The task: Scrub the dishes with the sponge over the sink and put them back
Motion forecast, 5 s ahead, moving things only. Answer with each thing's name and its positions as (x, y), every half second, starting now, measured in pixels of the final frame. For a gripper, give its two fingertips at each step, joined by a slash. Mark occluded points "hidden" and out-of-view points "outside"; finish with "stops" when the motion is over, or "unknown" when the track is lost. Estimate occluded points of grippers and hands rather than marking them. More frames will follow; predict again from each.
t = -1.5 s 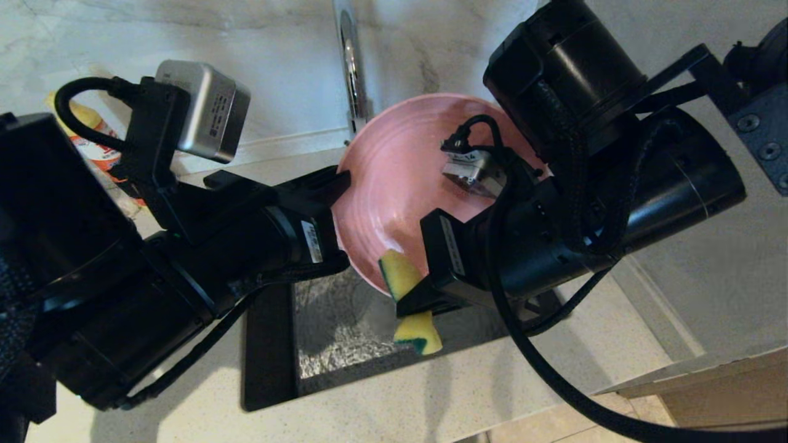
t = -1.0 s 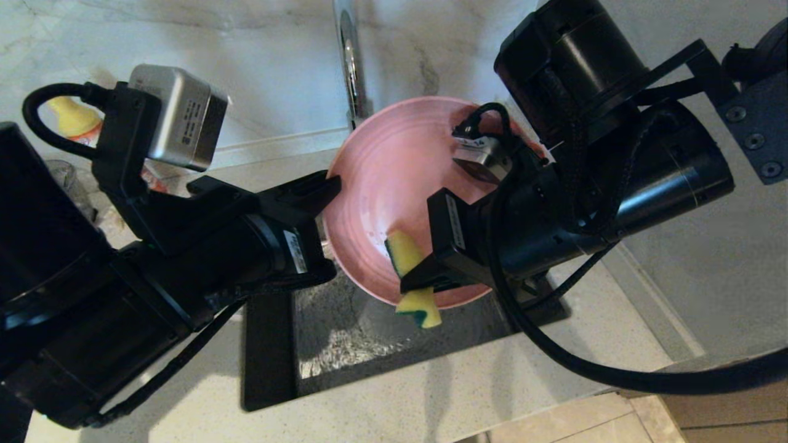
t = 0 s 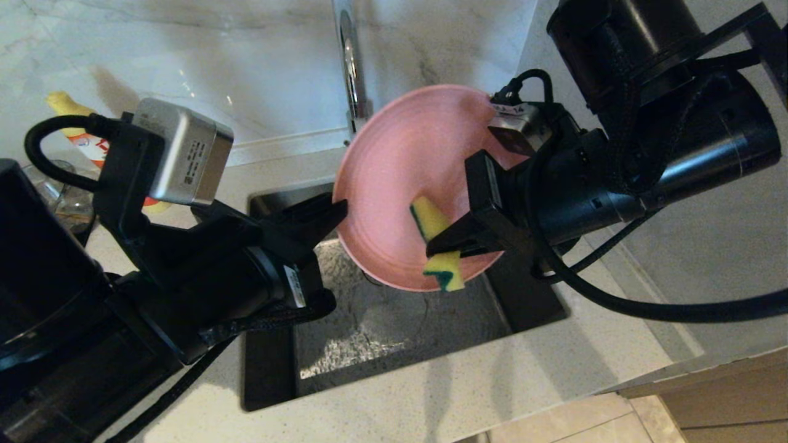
pink plate: (436, 187) (421, 226) (406, 266) (403, 255) (397, 227) (386, 189) (380, 192) (380, 220) (379, 249) (375, 211) (389, 204)
yellow and green sponge: (437, 244) (436, 237) (435, 230) (418, 236) (419, 246) (433, 246) (432, 241) (428, 227) (424, 213) (433, 224) (416, 247)
robot's left gripper: (333, 203)/(334, 203) (341, 213)/(342, 214) (338, 194)/(340, 195) (343, 180)/(345, 180) (334, 163)/(335, 163) (309, 112)/(311, 112) (317, 131)/(318, 132) (333, 164)/(334, 165) (322, 185)/(323, 186) (298, 136)/(299, 137) (317, 133)/(318, 134)
robot's right gripper: (440, 242)/(441, 243) (447, 226)/(448, 227) (421, 237)/(422, 238) (396, 244)/(398, 245) (402, 255)/(404, 255) (427, 254)/(428, 255) (403, 259)/(404, 259) (374, 262)/(375, 262) (404, 225)/(405, 226) (431, 232)/(432, 233) (398, 262)/(400, 262)

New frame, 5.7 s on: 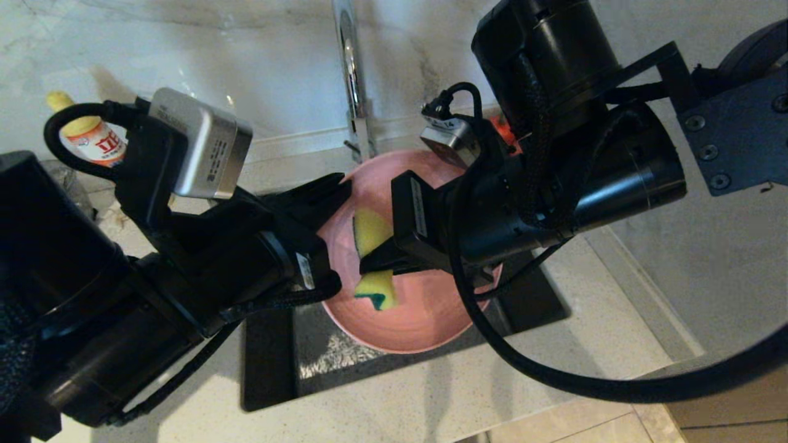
pink plate: (408, 251) (396, 230) (384, 209) (375, 180) (392, 202) (389, 249) (383, 271) (376, 281) (369, 290) (362, 263) (389, 239)
yellow and green sponge: (374, 260) (407, 236) (440, 213) (425, 248) (378, 284) (387, 257) (427, 255) (483, 267) (539, 279) (573, 301) (601, 342)
robot's left gripper: (346, 181)/(347, 182) (338, 189)/(339, 190) (308, 138)/(310, 138) (296, 112)/(297, 113) (314, 138)/(315, 138) (327, 188)/(328, 188) (314, 199)/(315, 200) (300, 189)/(301, 189) (309, 242)/(309, 242) (301, 239)/(301, 239) (336, 222)/(337, 222)
robot's right gripper: (356, 272)/(358, 273) (397, 227)/(398, 228) (425, 226)/(426, 227) (414, 262)/(416, 263) (361, 300)/(363, 300) (355, 280)/(356, 280) (419, 236)/(420, 237) (460, 270)/(461, 270) (530, 295)/(531, 296) (565, 318)/(566, 318) (594, 362)/(596, 362)

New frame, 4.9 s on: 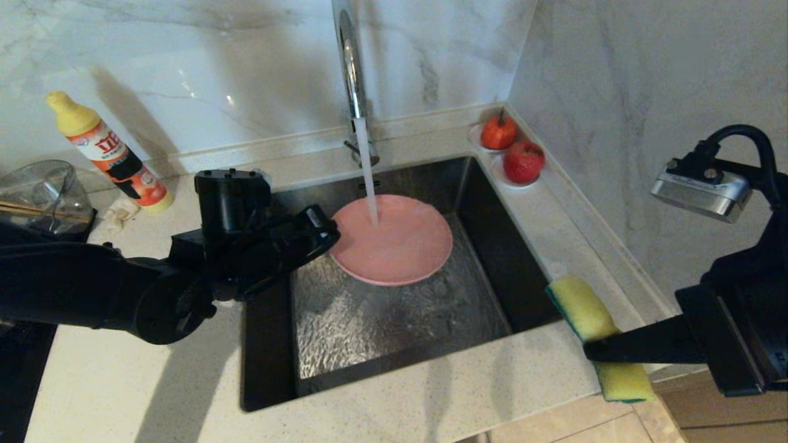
pink plate: (389, 240) (387, 232) (373, 212) (352, 227) (318, 208) (282, 186) (250, 170) (242, 190) (226, 212) (187, 241) (148, 270)
yellow and green sponge: (600, 340) (607, 357) (606, 361) (612, 358) (615, 363) (618, 369) (622, 375) (631, 385) (634, 391) (619, 390) (605, 388)
robot's left gripper: (333, 224)/(333, 224) (336, 210)/(337, 210) (320, 188)/(320, 188) (304, 194)/(305, 194) (233, 168)/(234, 168) (201, 133)/(202, 134) (183, 122)/(184, 123) (192, 163)/(193, 163) (145, 190)/(146, 190) (35, 247)/(36, 247) (39, 263)/(40, 262)
robot's right gripper: (592, 359)/(594, 359) (602, 376)/(603, 375) (600, 379)/(601, 378) (605, 378)/(606, 377) (606, 385)/(607, 384) (605, 391)/(607, 391) (614, 392)/(615, 392) (625, 409)/(626, 408) (633, 411)/(635, 410) (612, 402)/(613, 402) (596, 401)/(597, 400)

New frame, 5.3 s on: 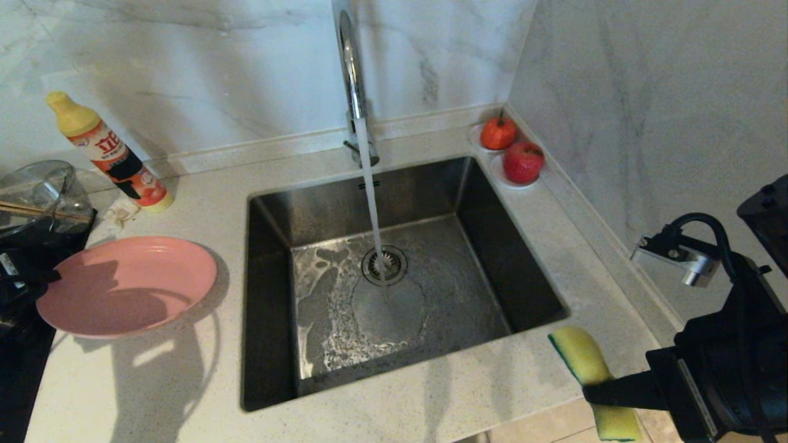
yellow and green sponge: (597, 388) (595, 392) (589, 391) (593, 392) (596, 390) (601, 383) (605, 383) (607, 391) (614, 396) (625, 396) (631, 397)
robot's left gripper: (56, 273)/(57, 273) (67, 276)/(68, 276) (65, 279)/(66, 279) (32, 274)/(68, 255) (88, 203)/(91, 202) (152, 167)/(153, 167) outside/(0, 189) outside outside outside outside
robot's right gripper: (590, 399)/(591, 399) (588, 404)/(589, 403) (582, 403)/(583, 403) (585, 404)/(586, 404) (588, 403)/(589, 403) (597, 392)/(598, 392) (598, 397)/(599, 397) (599, 405)/(601, 405) (606, 407)/(607, 406) (611, 404)/(612, 404) (643, 408)/(645, 408)

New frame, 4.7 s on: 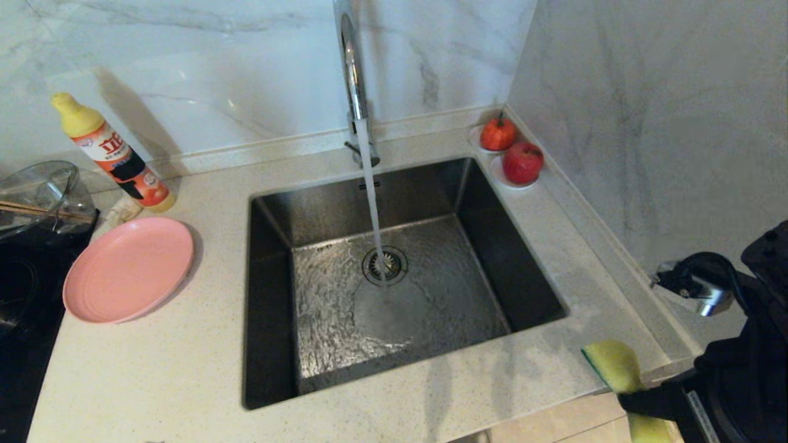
yellow and green sponge: (630, 396) (631, 398) (630, 397) (624, 381) (612, 352) (601, 318) (592, 298) (587, 289) (582, 286) stops
robot's right gripper: (624, 404)/(625, 404) (643, 420)/(645, 419) (636, 408)/(637, 408) (623, 392)/(624, 391) (608, 361)/(610, 360) (598, 326)/(599, 325) (589, 303)/(590, 303) (584, 298)/(585, 297) (567, 295)/(600, 287) (557, 291)/(609, 279) (576, 288)/(595, 282)

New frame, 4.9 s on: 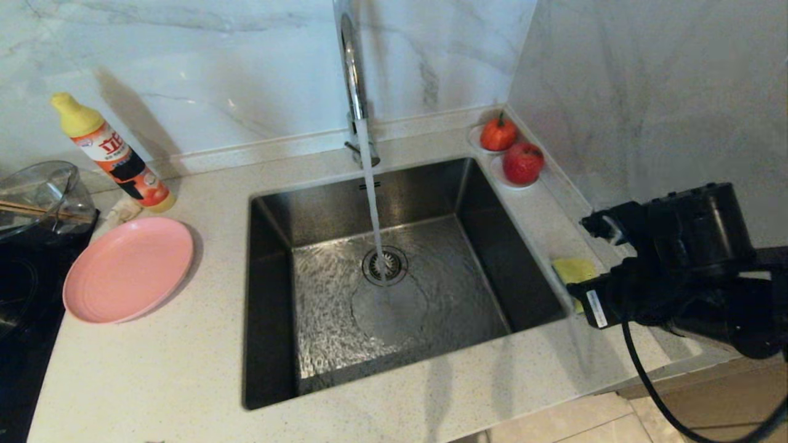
robot's right gripper: (570, 288)/(601, 278) (609, 284)/(610, 284) (663, 267)/(664, 267) (750, 299)/(751, 298) outside outside outside stops

